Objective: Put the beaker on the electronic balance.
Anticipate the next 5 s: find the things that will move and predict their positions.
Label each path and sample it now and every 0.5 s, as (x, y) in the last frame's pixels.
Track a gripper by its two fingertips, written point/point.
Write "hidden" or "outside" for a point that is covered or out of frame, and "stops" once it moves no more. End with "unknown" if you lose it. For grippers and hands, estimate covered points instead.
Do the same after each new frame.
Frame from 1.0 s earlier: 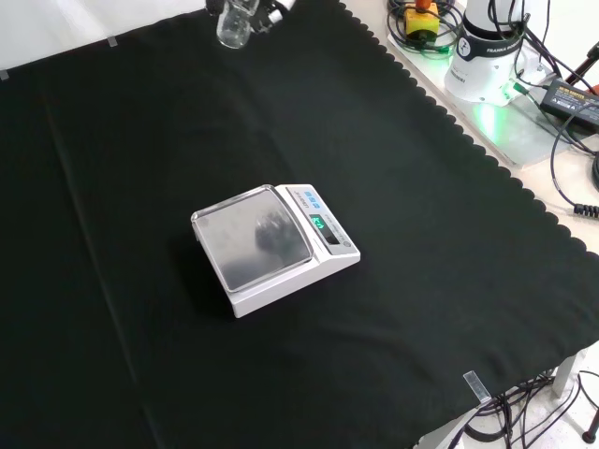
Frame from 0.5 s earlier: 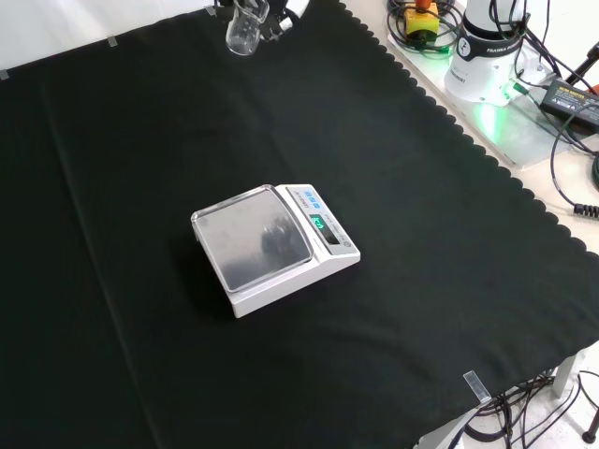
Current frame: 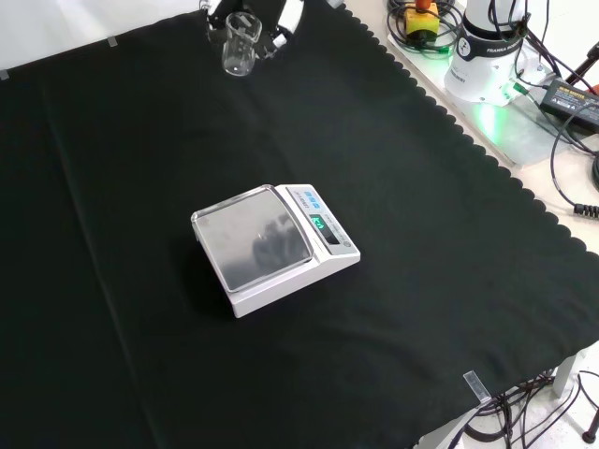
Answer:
clear glass beaker: (241, 44) (232, 77) (232, 118) (238, 174) (242, 195) (248, 205) (252, 214) (253, 218) stops
robot gripper: (217, 38)/(261, 51) (207, 74)/(256, 82) (206, 117)/(257, 121) (213, 179)/(262, 177) (217, 201)/(262, 197) (224, 212)/(269, 209) (229, 221)/(271, 218) (230, 226)/(273, 224) (232, 227)/(274, 225) (234, 226)/(277, 226) (233, 226)/(282, 229)

